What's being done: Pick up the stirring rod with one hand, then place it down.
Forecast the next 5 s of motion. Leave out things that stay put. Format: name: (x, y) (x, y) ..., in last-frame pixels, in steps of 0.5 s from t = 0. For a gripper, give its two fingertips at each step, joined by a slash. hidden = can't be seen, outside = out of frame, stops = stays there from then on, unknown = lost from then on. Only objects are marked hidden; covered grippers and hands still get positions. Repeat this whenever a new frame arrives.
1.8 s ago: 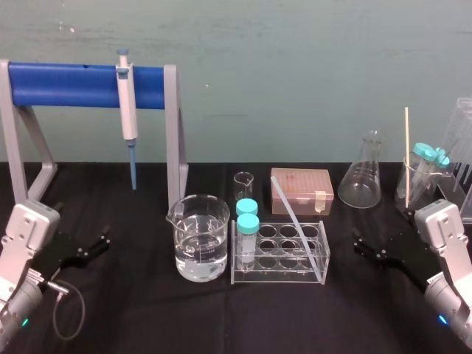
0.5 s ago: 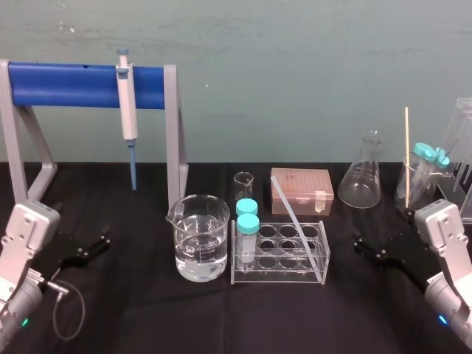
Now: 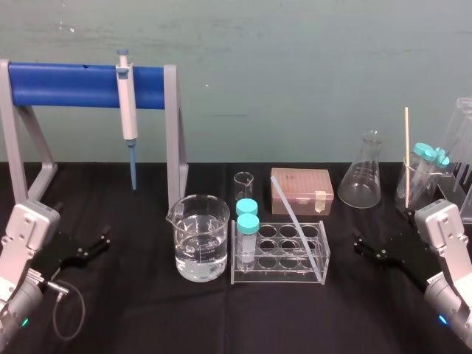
robot's right gripper: (354, 228)/(394, 208) (354, 228)/(394, 208) (354, 228)/(394, 207) (334, 224)/(373, 200) (302, 225)/(336, 197) (287, 222)/(318, 194) (281, 210)/(311, 182) (271, 208)/(298, 180) (269, 206)/(296, 179) (269, 207)/(296, 180) (272, 202)/(290, 184)

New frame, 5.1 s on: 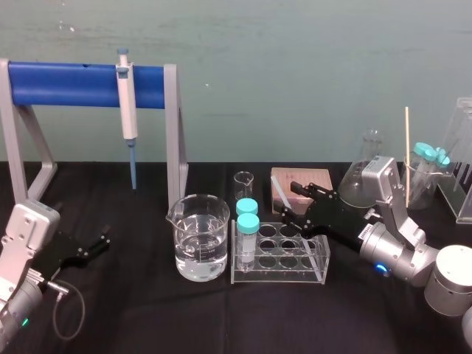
translucent white stirring rod: (296, 229) (299, 228) (299, 223) (305, 197) (325, 167) (341, 178) (345, 181) stops
robot's right gripper: (274, 201)/(290, 185) (282, 196)/(286, 192) (283, 193)/(286, 190) (290, 166)/(293, 164) (312, 138)/(316, 135) (335, 148)/(338, 145) (337, 154)/(341, 152) stops

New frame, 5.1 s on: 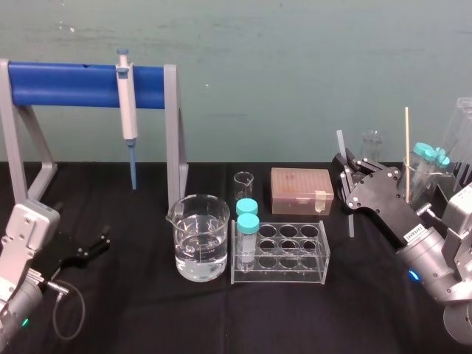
translucent white stirring rod: (346, 184) (346, 184) (346, 184) (338, 185) (322, 190) (311, 194) (307, 196) (305, 202) (303, 210) (302, 216) (302, 220)
robot's right gripper: (337, 154)/(341, 151) (337, 154)/(341, 151) (337, 154)/(341, 151) (334, 155)/(338, 152) (306, 162)/(310, 159) (300, 166)/(303, 163) (297, 167)/(300, 164) (295, 171)/(298, 169) (292, 181)/(294, 179) (290, 189)/(293, 187) (290, 190)/(293, 188)

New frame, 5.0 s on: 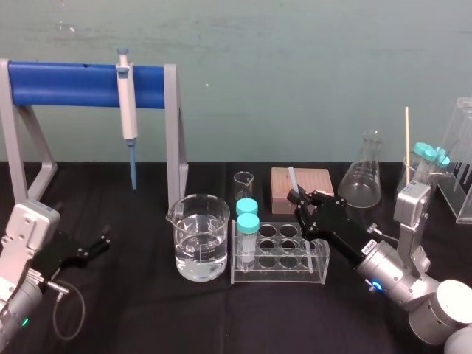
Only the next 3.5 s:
translucent white stirring rod: (302, 220) (299, 226) stops
robot's right gripper: (290, 190)/(293, 188) (288, 191)/(293, 186) (279, 195)/(298, 179) (274, 198)/(303, 175) (299, 164)/(336, 144) (351, 169)/(390, 162) (355, 186)/(393, 181) (355, 186)/(393, 181)

